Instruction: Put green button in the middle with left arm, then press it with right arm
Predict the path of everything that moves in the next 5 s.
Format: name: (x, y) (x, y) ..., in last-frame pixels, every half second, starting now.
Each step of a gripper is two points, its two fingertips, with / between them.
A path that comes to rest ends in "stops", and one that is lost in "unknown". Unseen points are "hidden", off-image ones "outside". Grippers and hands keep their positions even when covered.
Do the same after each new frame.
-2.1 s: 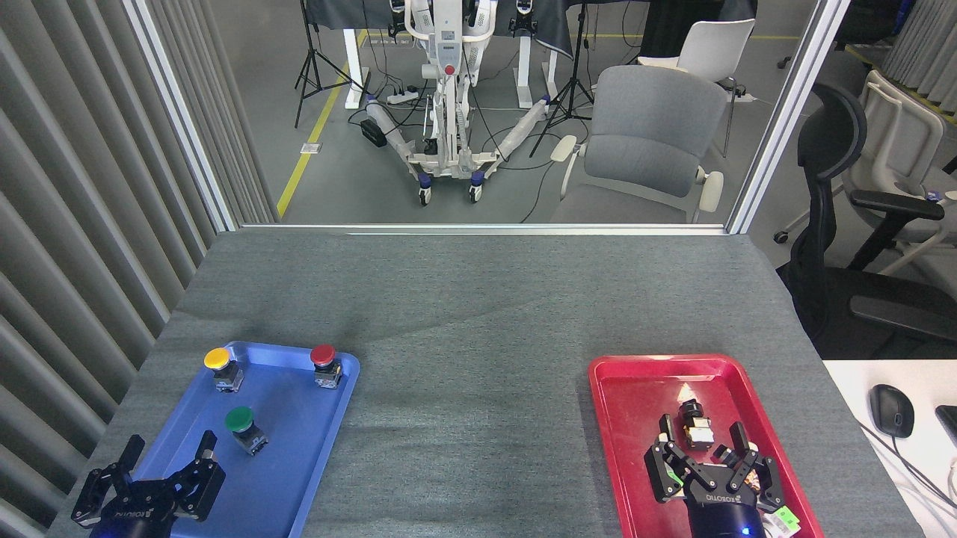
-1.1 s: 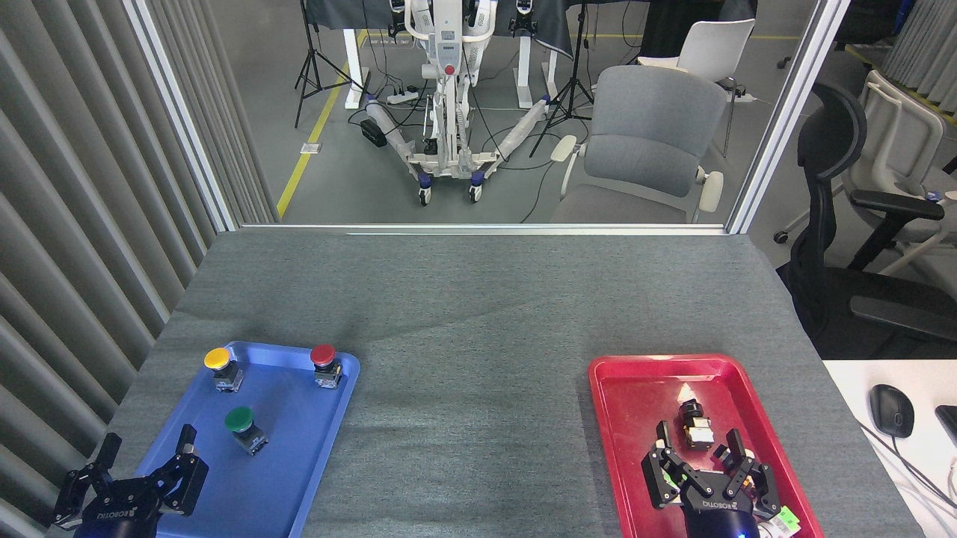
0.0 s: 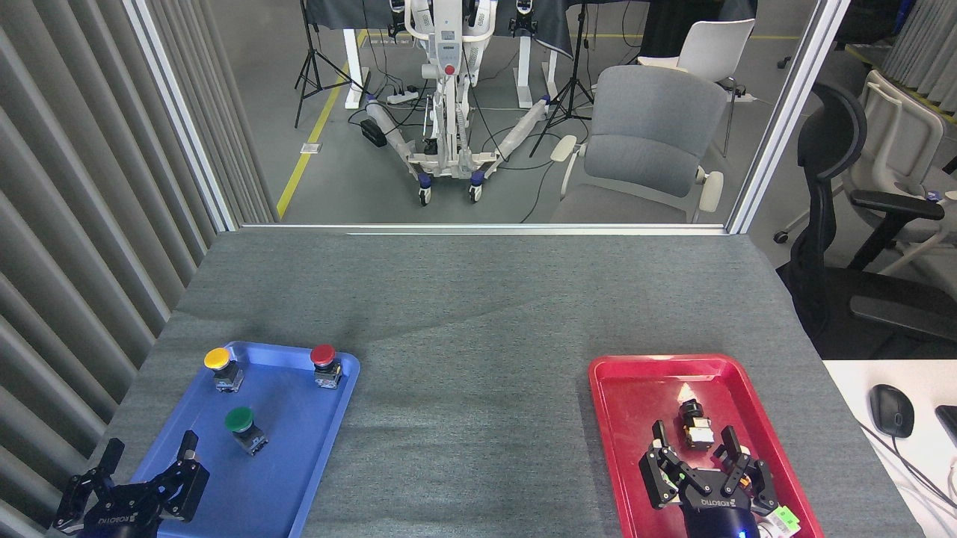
green push button: (245, 429) (245, 429) (245, 429) (245, 429) (245, 429) (245, 429) (262, 424) (345, 388) (480, 457) stops
robot's left gripper: (116, 436)/(185, 427) (143, 444)/(209, 436) (205, 449)/(264, 447) (234, 438)/(289, 436) (229, 433)/(285, 427) (229, 424)/(275, 417) (253, 414)/(253, 414) (371, 362)/(371, 362) (495, 439)/(495, 439) (465, 431)/(512, 464) (364, 414)/(420, 433)
robot's right gripper: (725, 428)/(661, 424) (722, 436)/(659, 432) (717, 427)/(653, 424) (697, 425)/(633, 424) (662, 424)/(599, 423) (662, 433)/(599, 433) (664, 437)/(601, 436) (661, 439)/(598, 439) (660, 446)/(597, 445) stops

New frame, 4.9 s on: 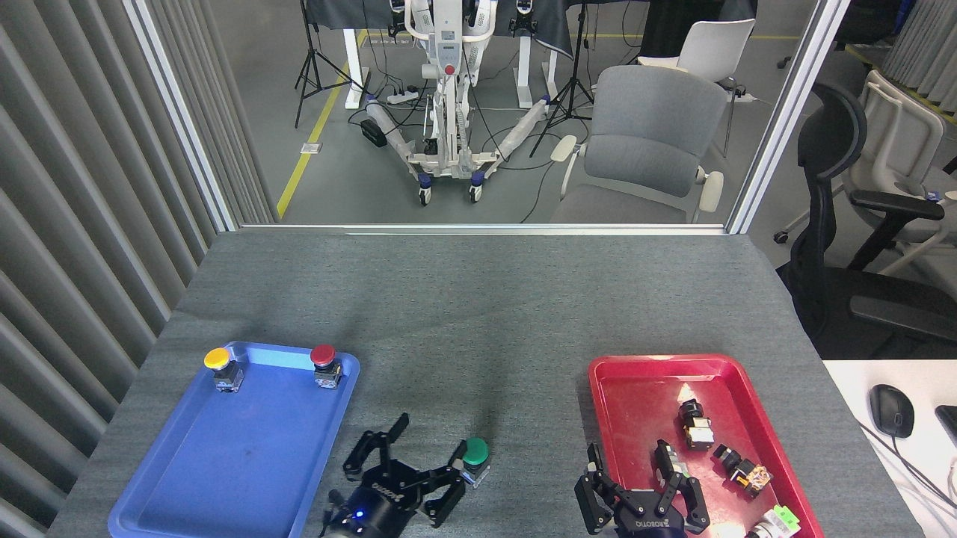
robot's left gripper: (407, 412)/(460, 436) (182, 433)/(249, 434) (164, 417)/(232, 412) (166, 425)/(232, 418) (165, 422)/(231, 415) (165, 421)/(231, 415) (174, 426)/(239, 421) (181, 426)/(244, 420) (182, 431)/(245, 424) stops
robot's right gripper: (658, 448)/(596, 447) (643, 444)/(589, 443) (553, 435)/(553, 435) (481, 427)/(481, 427) (469, 442)/(469, 442) (471, 445)/(471, 445) (506, 398)/(486, 401) (636, 405)/(580, 407) (681, 426)/(622, 428) (700, 446)/(639, 447) (703, 447)/(642, 446)

